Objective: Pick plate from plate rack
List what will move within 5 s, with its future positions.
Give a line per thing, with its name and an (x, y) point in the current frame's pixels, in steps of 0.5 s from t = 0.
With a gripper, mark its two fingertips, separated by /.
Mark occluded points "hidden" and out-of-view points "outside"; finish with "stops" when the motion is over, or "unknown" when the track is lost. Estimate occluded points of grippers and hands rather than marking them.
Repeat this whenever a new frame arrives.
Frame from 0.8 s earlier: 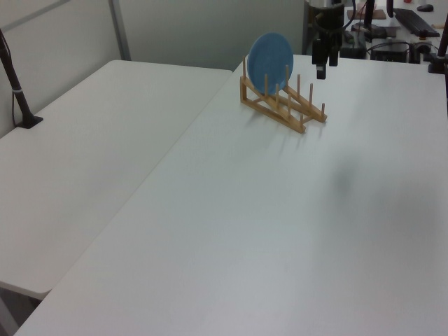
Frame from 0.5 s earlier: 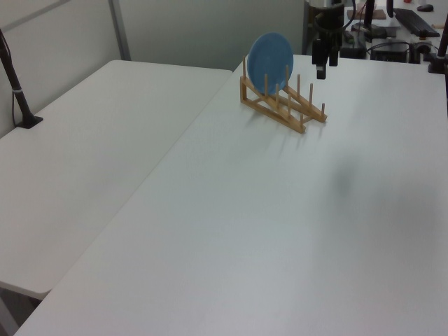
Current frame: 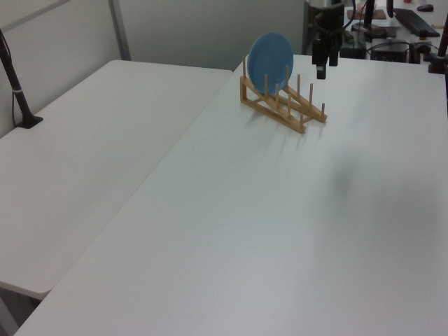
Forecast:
blue plate: (270, 64) (270, 64) (270, 64) (270, 64) (270, 64) (270, 64) (270, 64) (270, 64) (271, 62) (268, 48) (252, 23)
gripper: (333, 67)/(322, 79) (333, 67)/(322, 79) (322, 53)/(310, 65) (306, 29)/(298, 43) (293, 11)/(288, 26) (283, 25)/(281, 39) (284, 30)/(283, 42) (284, 30)/(283, 41) (282, 37)/(282, 39) (280, 28)/(280, 29) (278, 1)/(277, 2)

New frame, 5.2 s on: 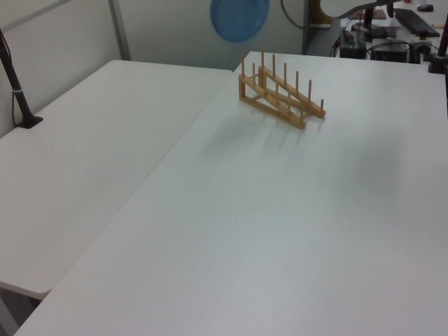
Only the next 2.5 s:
blue plate: (239, 10) (237, 99) (310, 132) (344, 147) (358, 153) (358, 153)
gripper: outside (261, 85)/(260, 85) (317, 116)/(316, 117) (356, 133)/(356, 133) (354, 132)/(356, 136) (333, 87)/(327, 100)

